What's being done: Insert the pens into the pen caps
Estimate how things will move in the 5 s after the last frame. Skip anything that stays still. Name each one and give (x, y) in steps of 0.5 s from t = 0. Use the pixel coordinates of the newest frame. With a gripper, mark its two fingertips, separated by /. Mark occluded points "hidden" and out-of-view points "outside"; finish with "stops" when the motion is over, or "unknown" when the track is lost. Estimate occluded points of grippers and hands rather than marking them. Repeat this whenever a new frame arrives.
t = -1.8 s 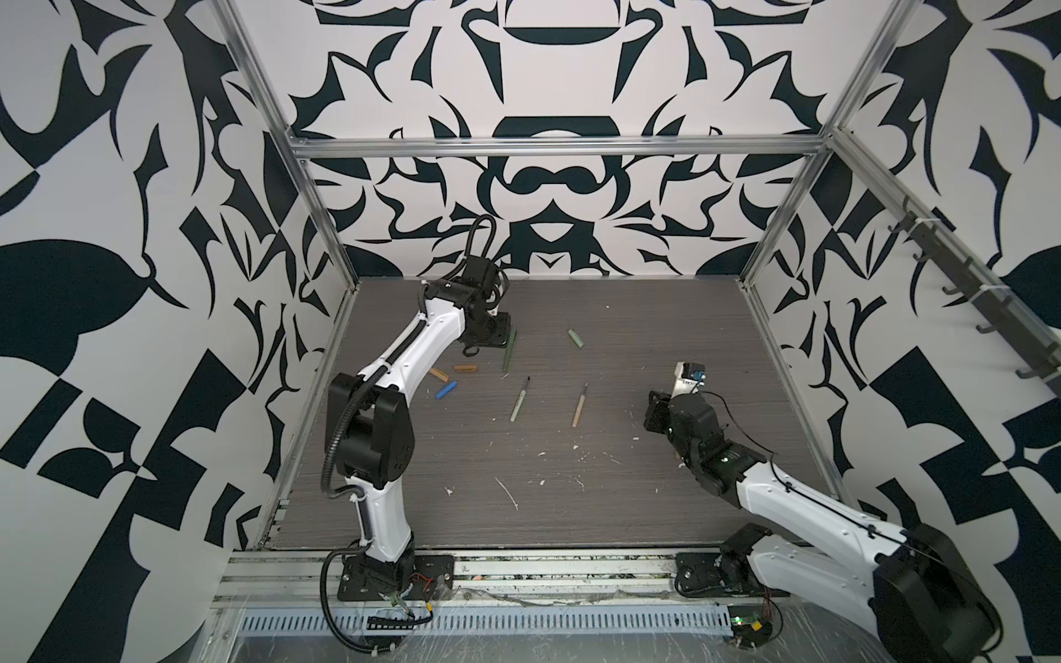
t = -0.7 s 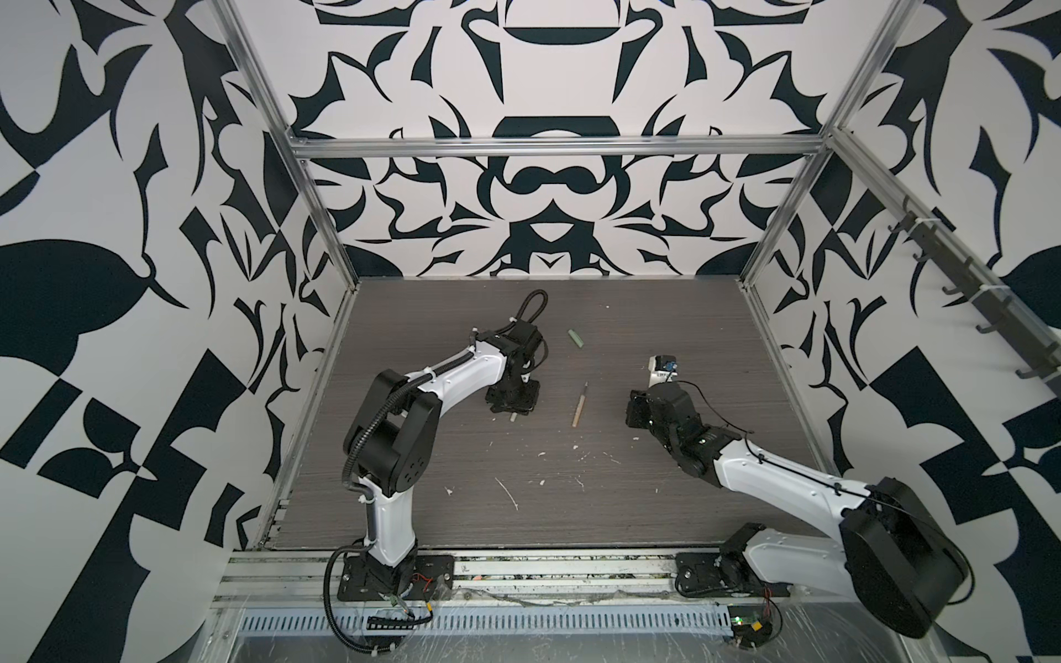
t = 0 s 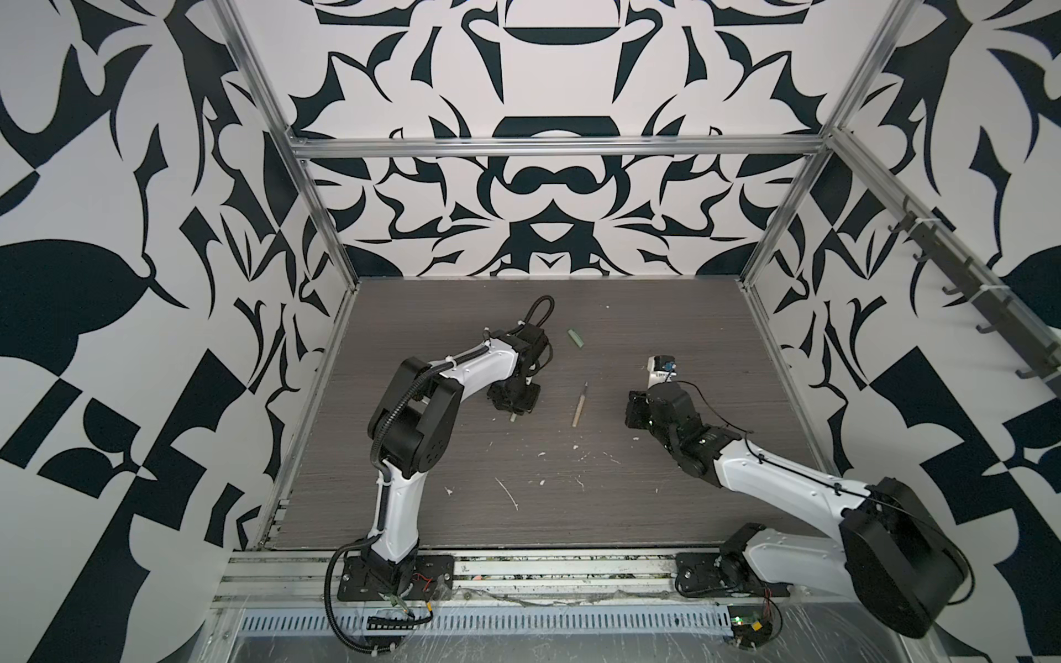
light green pen: (521, 399) (522, 399) (538, 384) (559, 365) (563, 368) (566, 372) (566, 372) (555, 362) (544, 351) stops
robot's left gripper: (512, 410)/(520, 413) (519, 408)/(522, 409) (534, 397)/(537, 398) (551, 382)/(554, 384) (563, 377)/(566, 379) (567, 381)/(570, 383) (571, 381)/(578, 386) (569, 382)/(572, 384) (543, 371)/(546, 372) stops
robot's right gripper: (631, 393)/(637, 394) (629, 395)/(635, 395) (614, 395)/(623, 395) (589, 359)/(602, 359) (572, 349)/(584, 349) (570, 354)/(571, 354) (572, 350)/(574, 350) (568, 352)/(577, 353) (596, 315)/(608, 318) (574, 330)/(588, 333) (562, 327)/(575, 329)

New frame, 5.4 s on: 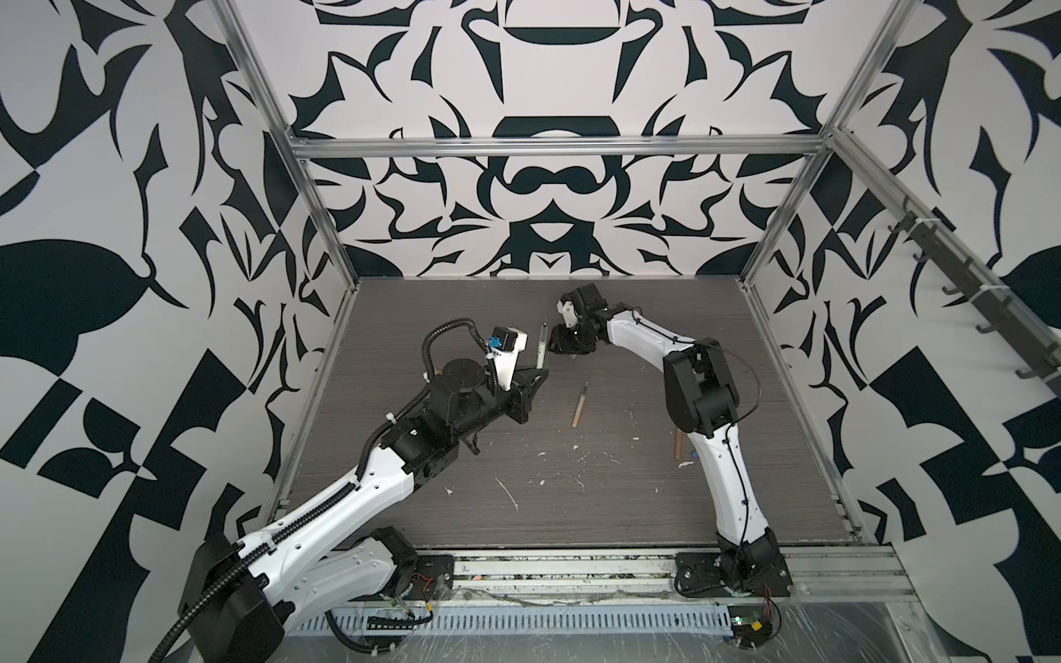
light green pen cap: hidden hidden (574, 348) (574, 348) (574, 348) hidden hidden hidden (577, 351) (594, 360) (597, 355)
robot's right gripper: (550, 348)/(564, 348) (559, 350)/(569, 350) (568, 330)/(577, 330) (569, 344)/(579, 345) (570, 342)/(579, 342) (571, 344)/(577, 344) (568, 347)/(574, 347) (567, 352)/(571, 352) (575, 347)/(579, 348) (590, 360)/(594, 361) (594, 353)/(597, 353)

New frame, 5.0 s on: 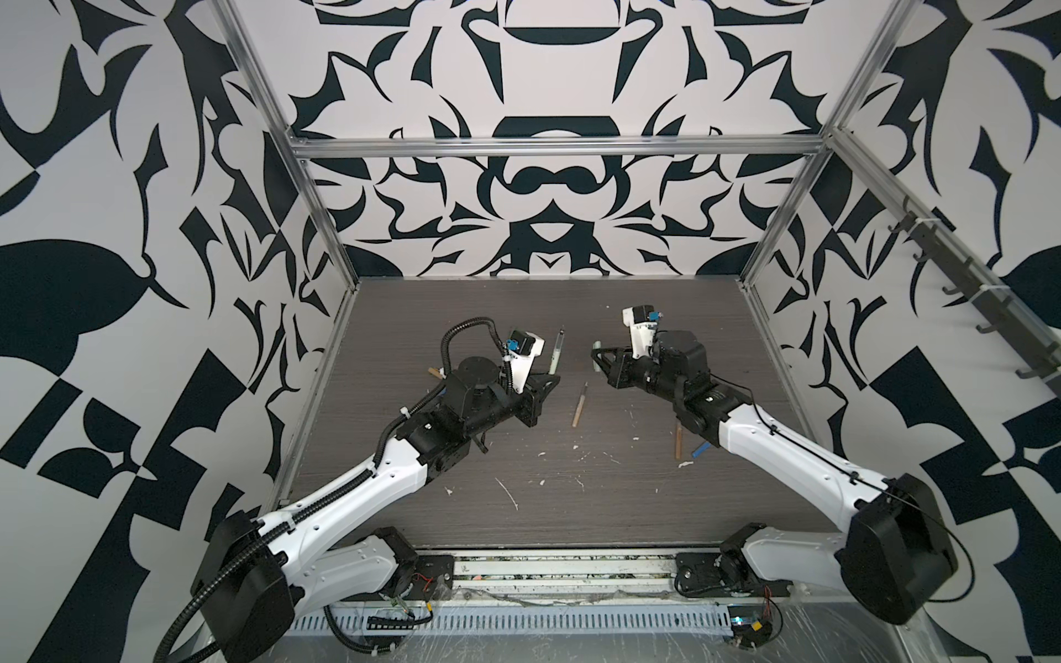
light green pen cap: (597, 355) (594, 339) (584, 325) (573, 314) (569, 309) (569, 316) (568, 322) (568, 327) (567, 331) stops
robot's right gripper: (594, 353)/(597, 353) (595, 333)/(598, 332) (576, 318)/(579, 316) (572, 308)/(575, 306) (567, 304)/(570, 303) (567, 311)/(569, 310) (567, 319)/(569, 318) (569, 325)/(571, 323) (566, 329)/(568, 328) (563, 344)/(565, 342) (562, 377)/(569, 370)

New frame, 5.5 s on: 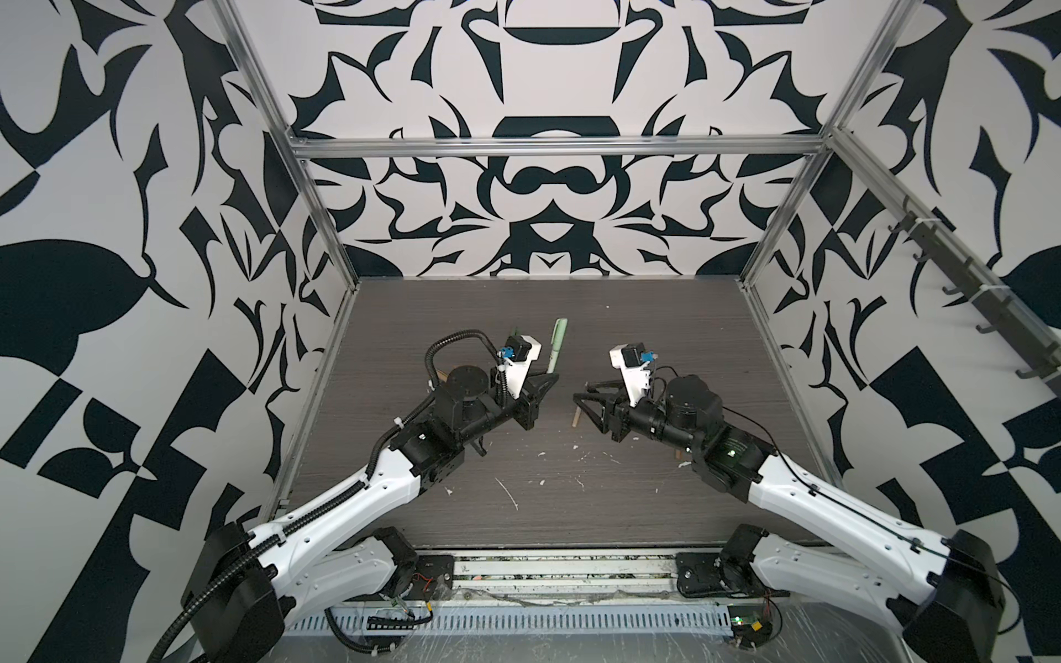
light green pen: (554, 355) (551, 355) (549, 355) (547, 355) (546, 356) (551, 354) (555, 353) (555, 352) (535, 363) (536, 338) hidden
light green pen cap: (559, 333) (556, 336) (552, 338) (550, 340) (550, 341) (555, 340) (559, 339) (560, 337) (538, 344) (539, 319) hidden
robot's left gripper: (553, 372)/(556, 374) (549, 368)/(552, 371) (546, 370)/(549, 372) (545, 370)/(548, 373) (544, 368)/(547, 370) (551, 359)/(554, 361) (550, 364)/(554, 366) (551, 361)/(554, 363) (533, 381)/(536, 383) (533, 362)/(537, 364) (540, 354)/(543, 355)
robot's right gripper: (577, 396)/(589, 387) (587, 369)/(603, 360) (560, 323)/(575, 314) (549, 323)/(551, 322) (547, 322)/(549, 321) (556, 318)/(559, 317) (555, 328)/(558, 327) (557, 322)/(559, 321) (562, 331)/(575, 322) (617, 357)/(632, 354) (635, 398)/(644, 400)

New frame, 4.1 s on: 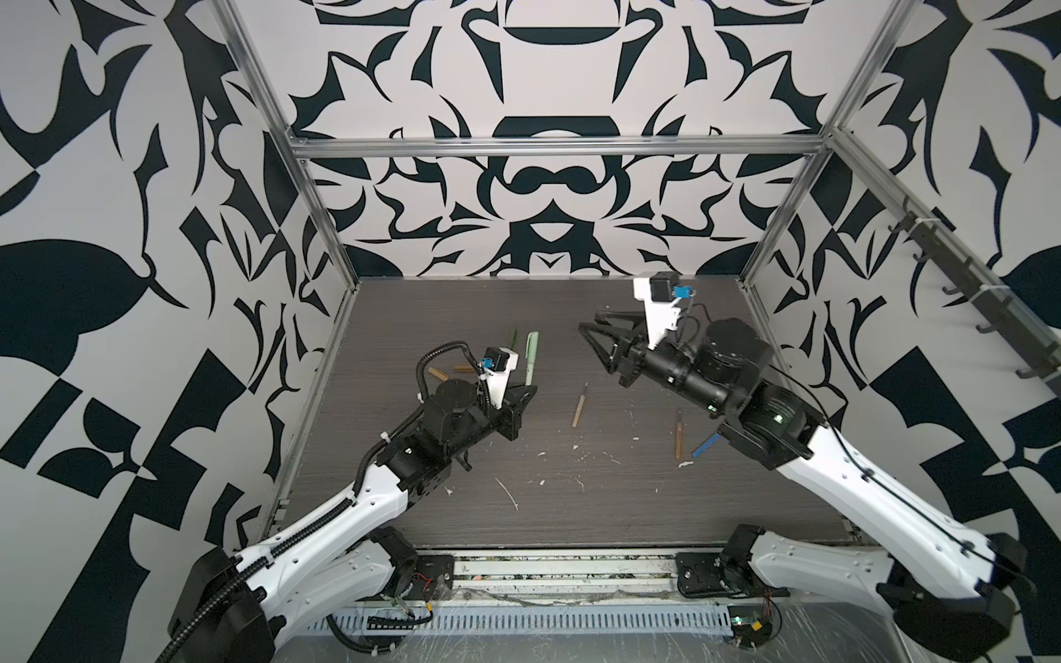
light green pen: (530, 366) (537, 331) hidden hidden (529, 353) stops
light green pen cap: (532, 346) (540, 312) hidden hidden hidden hidden (530, 338) stops
robot's left gripper: (530, 385)/(533, 386) (533, 353)/(537, 354) (542, 357)/(545, 358) (530, 368)/(533, 369) (524, 364)/(532, 365) (521, 351)/(536, 352) (467, 377)/(486, 374) (438, 381)/(458, 376) (439, 388)/(459, 385) (448, 389)/(463, 387) (449, 394)/(463, 393)
robot's right gripper: (582, 326)/(595, 316) (628, 367)/(642, 367) (638, 400)/(647, 402) (645, 390)/(654, 393) (645, 390)/(654, 393) (650, 382)/(660, 385) (663, 385)/(674, 389) (655, 387)/(669, 392) stops

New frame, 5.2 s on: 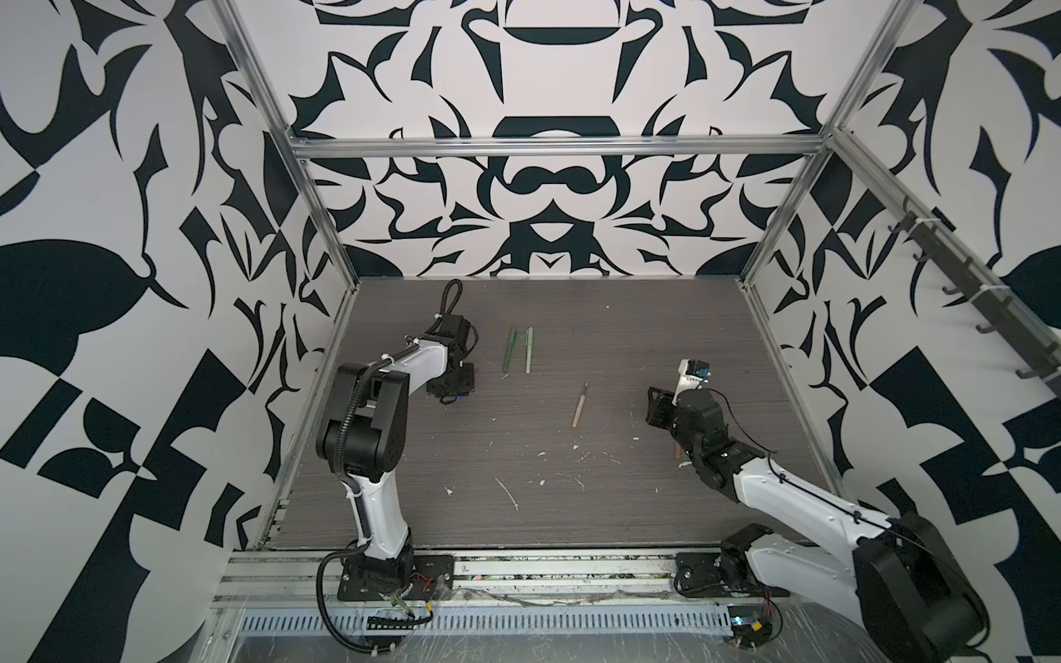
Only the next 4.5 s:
blue pen cap: (448, 391) (485, 392) (522, 392) (559, 393) stops
robot's left gripper: (449, 392)/(461, 391) (460, 394)/(467, 394) (505, 397)/(512, 399) (554, 390)/(564, 392) (547, 350)/(569, 356) (520, 315)/(549, 321) (531, 334)/(557, 337) (538, 339)/(563, 343) stops
robot's right gripper: (650, 390)/(660, 393) (649, 390)/(659, 393) (648, 390)/(658, 393) (650, 387)/(660, 390) (671, 364)/(685, 369) (716, 414)/(725, 419) (713, 427)/(724, 433) (713, 430)/(722, 436) (712, 432)/(717, 436) (712, 422)/(715, 424)

